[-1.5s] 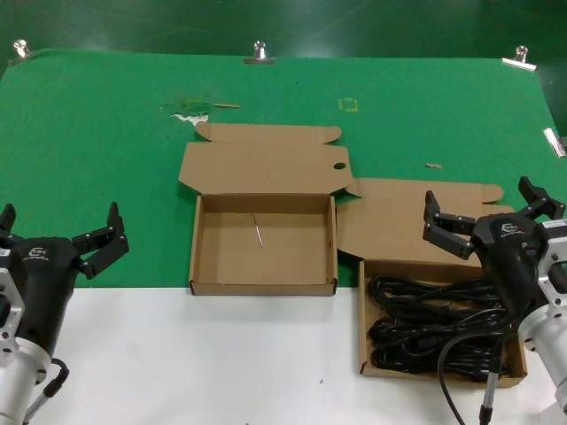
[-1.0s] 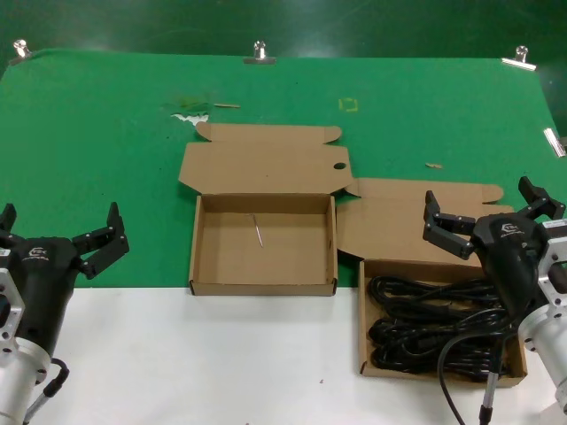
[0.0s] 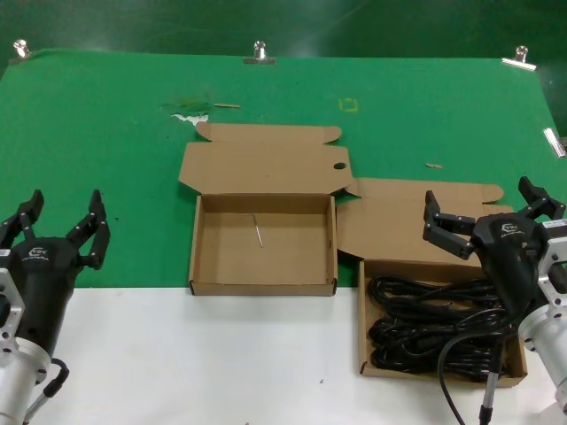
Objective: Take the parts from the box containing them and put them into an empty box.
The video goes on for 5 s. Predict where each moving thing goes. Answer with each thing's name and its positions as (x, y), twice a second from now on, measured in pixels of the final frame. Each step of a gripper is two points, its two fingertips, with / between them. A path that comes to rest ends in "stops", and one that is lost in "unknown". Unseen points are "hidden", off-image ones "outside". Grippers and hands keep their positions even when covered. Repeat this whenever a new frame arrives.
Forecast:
robot's left gripper: (47, 197)/(104, 197) (63, 193)/(90, 194) (72, 192)/(82, 193) stops
robot's right gripper: (432, 198)/(522, 185) (422, 215)/(511, 199) (392, 199)/(470, 156) (381, 193)/(440, 120) (401, 267)/(413, 172) (472, 376)/(432, 283) (483, 385)/(440, 301) (454, 367)/(419, 289) (444, 371)/(410, 294) (443, 369)/(415, 299) (432, 358)/(413, 308)

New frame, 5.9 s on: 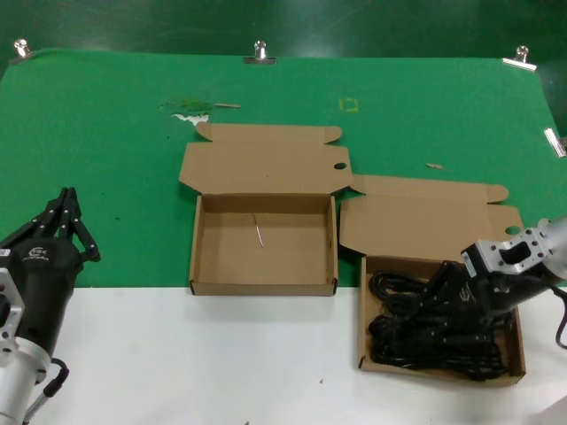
bundled black power cord: (442, 326) (403, 279) (358, 241) (312, 224) (285, 221) (269, 225) (269, 233) (265, 238) (259, 237) (254, 236) (252, 235)
robot's right gripper: (419, 338)/(413, 323) (389, 286)/(385, 269) (325, 244)/(323, 228) (280, 228)/(279, 212) (256, 226)/(255, 211) (243, 231)/(243, 216) (245, 241)/(244, 226) (245, 248)/(244, 233) (238, 247)/(237, 232) (242, 247)/(241, 229) (241, 251)/(242, 213)

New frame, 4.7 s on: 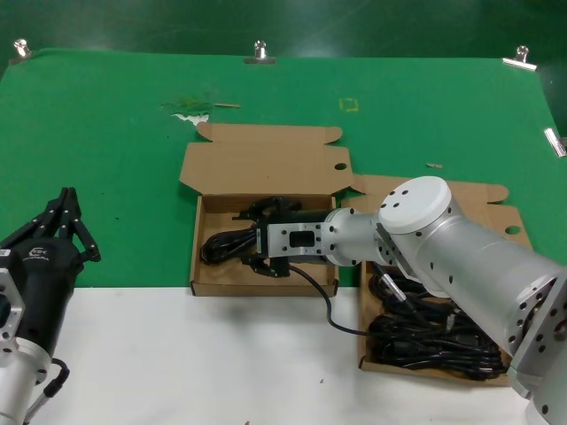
robot's left gripper: (73, 192)/(81, 192) (72, 192)/(81, 193) (66, 193)/(87, 193) (46, 197)/(104, 197) (31, 202)/(115, 202) (22, 206)/(121, 207) stops
robot's right gripper: (242, 250)/(241, 225) (242, 255)/(243, 209) (220, 282)/(233, 216) (205, 286)/(243, 216) (233, 261)/(291, 205) (303, 229)/(376, 194) (406, 202)/(492, 185) (434, 197)/(524, 184) stops

